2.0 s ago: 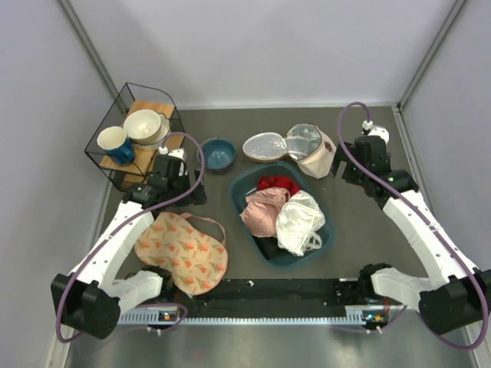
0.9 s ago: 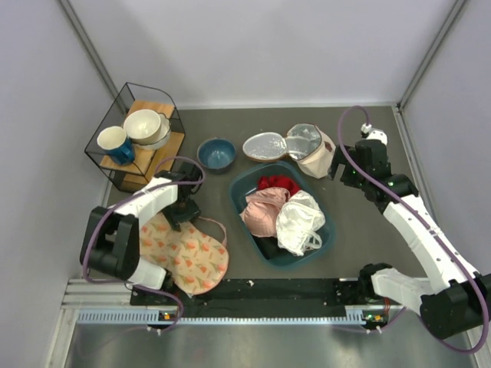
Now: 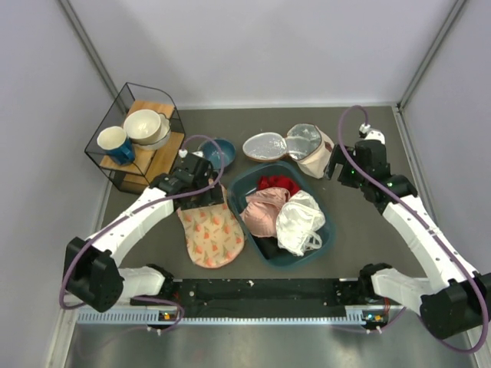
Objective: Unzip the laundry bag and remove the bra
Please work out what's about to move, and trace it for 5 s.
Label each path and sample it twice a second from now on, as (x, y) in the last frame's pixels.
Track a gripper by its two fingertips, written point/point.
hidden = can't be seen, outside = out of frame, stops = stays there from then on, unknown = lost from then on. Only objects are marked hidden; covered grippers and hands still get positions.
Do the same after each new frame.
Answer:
peach floral laundry bag: (209, 225) (211, 227) (203, 230) (199, 229) (212, 195) (216, 188) (217, 185) (216, 179) (213, 172) (213, 175) (213, 179)
robot's left gripper: (197, 205)/(221, 201) (199, 217)/(217, 214) (192, 214)/(214, 211) (206, 220)/(209, 219) (204, 186)/(204, 186) (208, 176)/(208, 176) (211, 173)/(211, 173) (199, 167)/(223, 162) (186, 197)/(210, 187) (193, 202)/(211, 192) (196, 193)/(212, 184)
robot's right gripper: (326, 169)/(353, 176) (326, 171)/(352, 177) (325, 172)/(352, 179) (323, 173)/(349, 179) (291, 180)/(317, 176) (245, 203)/(266, 190) (227, 204)/(241, 197) (235, 189)/(235, 189) (240, 179)/(240, 180) (242, 181)/(242, 181) (245, 184)/(245, 184)

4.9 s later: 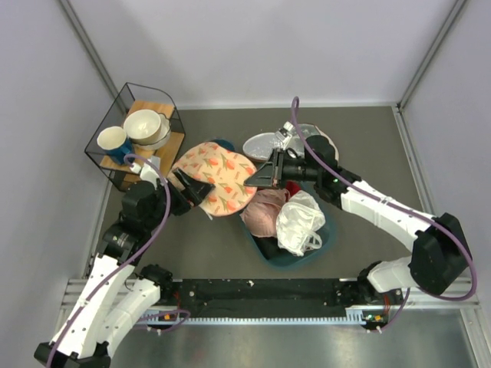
peach floral laundry bag: (214, 178) (209, 184) (201, 182) (195, 180) (193, 179) (193, 178) (193, 179) (193, 179) (201, 180) (219, 176) (228, 172)
robot's left gripper: (196, 195)/(212, 185) (201, 187)/(201, 186) (193, 184)/(193, 183) (196, 180)/(196, 180) (193, 179)/(193, 179) (192, 179)/(193, 178) (193, 180)/(193, 179) (194, 181)/(194, 180) (194, 181)/(195, 180) (210, 173)/(211, 173) (216, 169)/(217, 169)
robot's right gripper: (245, 182)/(245, 183) (239, 189)/(244, 192) (244, 185)/(258, 182) (215, 213)/(230, 203) (203, 210)/(216, 200) (197, 205)/(209, 195) (197, 203)/(204, 196) (203, 197)/(203, 197) (228, 200)/(228, 200) (253, 216)/(254, 216) (260, 178)/(275, 175)

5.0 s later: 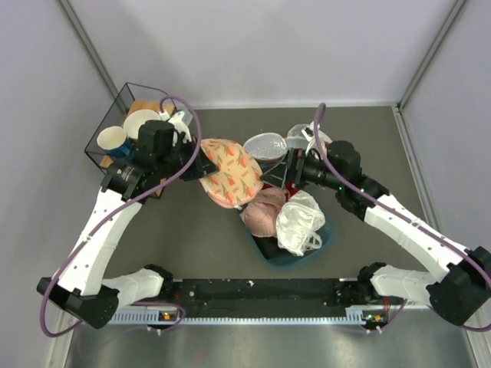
peach floral laundry bag: (228, 172) (236, 168) (240, 163) (240, 158) (240, 159) (241, 157) (238, 152) (236, 151) (236, 149) (236, 150) (233, 155)
robot's left gripper: (216, 169)/(217, 169) (224, 165)/(224, 165) (207, 162)/(229, 152) (214, 193)/(224, 176) (221, 178)/(227, 165) (191, 160)/(213, 165) (189, 163)/(211, 189) (210, 154)/(224, 183) (215, 147)/(226, 173) (223, 146)/(233, 173) (228, 166)/(228, 166)
robot's right gripper: (260, 178)/(275, 175) (253, 179)/(254, 180) (256, 173)/(256, 173) (255, 168)/(256, 168) (256, 168)/(256, 169) (259, 163)/(259, 163) (258, 159)/(259, 159) (257, 157)/(257, 157) (256, 157)/(256, 157) (256, 156)/(256, 156) (255, 152)/(259, 161)

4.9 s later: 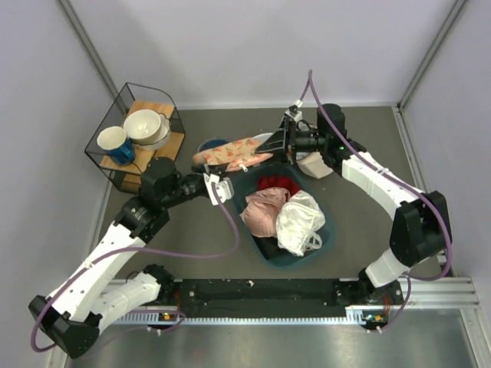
peach floral laundry bag: (234, 154) (228, 159) (224, 163) (225, 167) stops
robot's left gripper: (231, 166)/(231, 166) (219, 166)/(219, 166) (220, 171)/(220, 171) (223, 173)/(223, 173) (223, 175)/(223, 175) (223, 175)/(223, 175) (223, 175)/(223, 175) (223, 176)/(223, 176) (223, 176)/(223, 176) (223, 177)/(223, 177) (216, 176)/(216, 176)
robot's right gripper: (255, 152)/(258, 160) (272, 142)/(282, 146) (246, 169)/(253, 165) (229, 175)/(235, 172) (226, 166)/(229, 165) (226, 165)/(227, 165) (227, 164)/(229, 164) (226, 167)/(229, 166) (224, 170)/(227, 169) (231, 171)/(231, 171) (263, 161)/(263, 161)

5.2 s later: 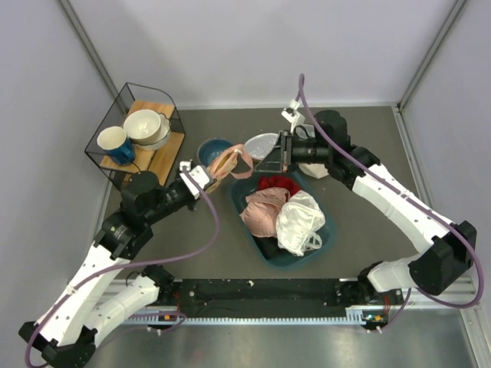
peach floral laundry bag: (221, 169) (217, 176) (216, 177) (216, 178) (217, 181) (223, 192) (230, 205) (227, 206) (225, 209) (220, 211) (216, 211)
robot's left gripper: (215, 179)/(215, 179) (211, 185)/(211, 185) (211, 187)/(211, 187) (212, 187)/(212, 187) (211, 189)/(211, 189) (201, 180)/(220, 207) (217, 177)/(233, 202) (220, 167)/(239, 184) (228, 177)/(235, 182) (225, 182)/(225, 182) (212, 180)/(212, 180)
robot's right gripper: (255, 168)/(255, 168) (242, 167)/(247, 166) (232, 163)/(235, 164) (231, 162)/(233, 163) (239, 165)/(239, 165) (234, 185)/(234, 185) (228, 182)/(228, 182) (228, 181)/(228, 181) (227, 180)/(227, 180) (228, 177)/(228, 177) (245, 171)/(245, 171)

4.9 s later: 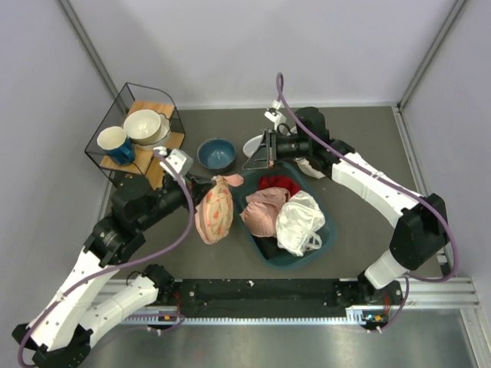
peach floral laundry bag: (216, 210) (216, 213) (213, 218) (213, 224) (214, 229) (214, 233) stops
robot's left gripper: (215, 181)/(215, 181) (217, 183)/(217, 183) (222, 200)/(222, 200) (227, 210)/(227, 210) stops
robot's right gripper: (242, 168)/(242, 168) (243, 171)/(245, 172) (238, 176)/(244, 172) (231, 206)/(233, 200) (228, 214)/(226, 208) (233, 214)/(231, 209) (230, 208)/(230, 208) (232, 214)/(228, 204) (228, 213)/(224, 205) (235, 216)/(230, 209) (230, 211)/(228, 204)

